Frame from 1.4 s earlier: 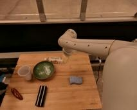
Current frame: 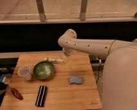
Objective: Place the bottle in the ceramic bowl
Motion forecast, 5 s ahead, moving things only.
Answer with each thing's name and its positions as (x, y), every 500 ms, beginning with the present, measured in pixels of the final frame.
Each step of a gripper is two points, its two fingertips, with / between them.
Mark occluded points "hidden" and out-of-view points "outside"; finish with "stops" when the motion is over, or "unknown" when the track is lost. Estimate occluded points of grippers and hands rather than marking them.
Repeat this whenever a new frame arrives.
robot's right gripper: (64, 62)/(73, 52) (64, 62)/(73, 52) (63, 61)/(69, 49) (54, 57)/(54, 44) (53, 57)/(52, 45) (56, 60)/(58, 48) (56, 59)/(57, 48) (56, 61)/(56, 50) (55, 63)/(56, 53) (55, 65)/(55, 56) (55, 62)/(55, 59)

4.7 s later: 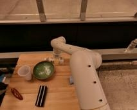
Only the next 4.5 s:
white labeled plastic bottle: (55, 60) (56, 60) (58, 57) (56, 56) (52, 58) (48, 60) (44, 62) (43, 63) stops
robot's right gripper: (55, 64)/(55, 58) (56, 61)/(56, 60) (58, 56)/(58, 55) (57, 56)/(57, 55) (52, 57)/(52, 57) (47, 58)/(47, 57) (43, 61)/(43, 61) (44, 64)/(44, 63) (44, 68)/(43, 60) (45, 69)/(43, 58)

